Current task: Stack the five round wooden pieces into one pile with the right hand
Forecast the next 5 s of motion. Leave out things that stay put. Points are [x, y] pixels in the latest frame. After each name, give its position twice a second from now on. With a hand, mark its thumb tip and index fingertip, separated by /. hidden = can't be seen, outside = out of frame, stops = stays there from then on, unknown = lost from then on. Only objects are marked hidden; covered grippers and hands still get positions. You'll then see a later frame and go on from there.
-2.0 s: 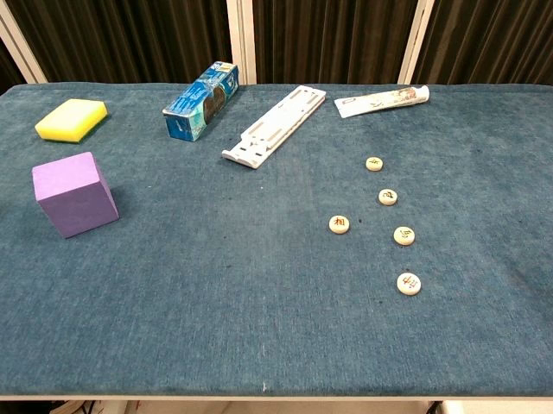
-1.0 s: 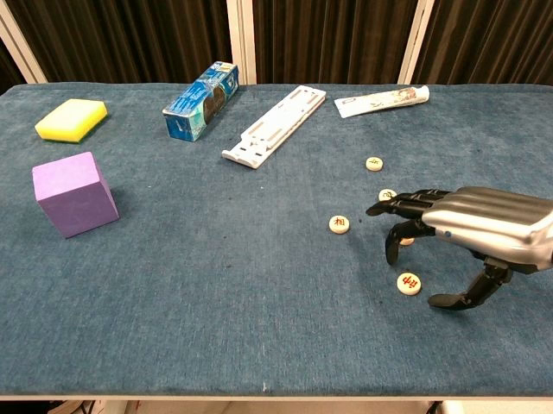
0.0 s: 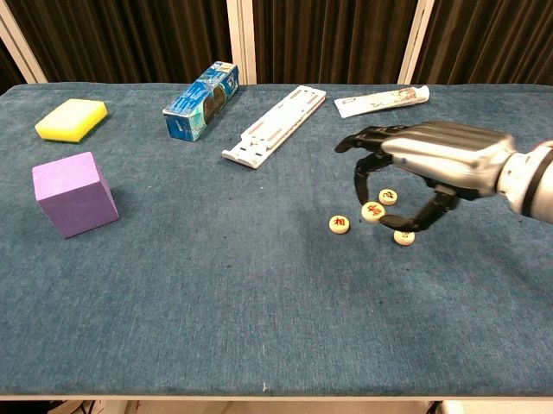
round wooden piece with red character: [373, 211] [352, 213] [342, 218] stops
round wooden piece with dark character: [404, 235] [404, 235] [404, 235] [404, 235] [404, 235] [395, 224] [355, 211] [344, 209] [341, 213] stops
right robot hand: [382, 220]/[364, 203] [359, 220]/[344, 206] [351, 221]/[335, 208] [377, 216]/[354, 193] [409, 238]/[386, 215] [402, 233]/[387, 214] [360, 221]/[348, 203] [349, 218]/[337, 201] [348, 220]/[334, 204] [370, 199]/[355, 180] [408, 202]/[391, 185]

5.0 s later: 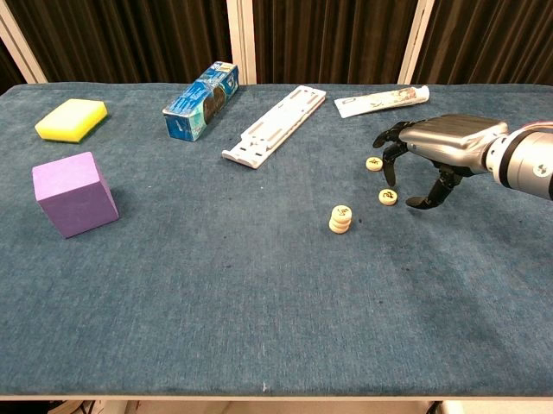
round wooden piece with dark character: [388, 198] [388, 198] [366, 185] [347, 202] [347, 205] stops
right robot hand: [408, 202]/[391, 185] [395, 204]/[384, 190] [373, 192]/[361, 177] [355, 209]/[341, 193] [354, 212]/[342, 196] [354, 209]/[339, 194] [373, 189]/[354, 170] [393, 168]/[377, 147] [384, 172]/[372, 153] [377, 172]/[369, 157] [368, 175]/[359, 161]

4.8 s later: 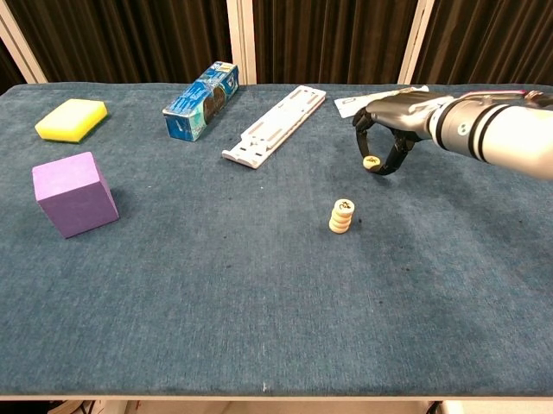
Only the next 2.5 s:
round wooden piece with dark character: [372, 163] [359, 176] [353, 191] [350, 200] [347, 202] [344, 204]
right robot hand: [372, 169]/[365, 156] [362, 184]/[349, 169] [357, 199]/[343, 184] [354, 209]/[339, 194] [352, 210]/[336, 195] [350, 210]/[332, 196]

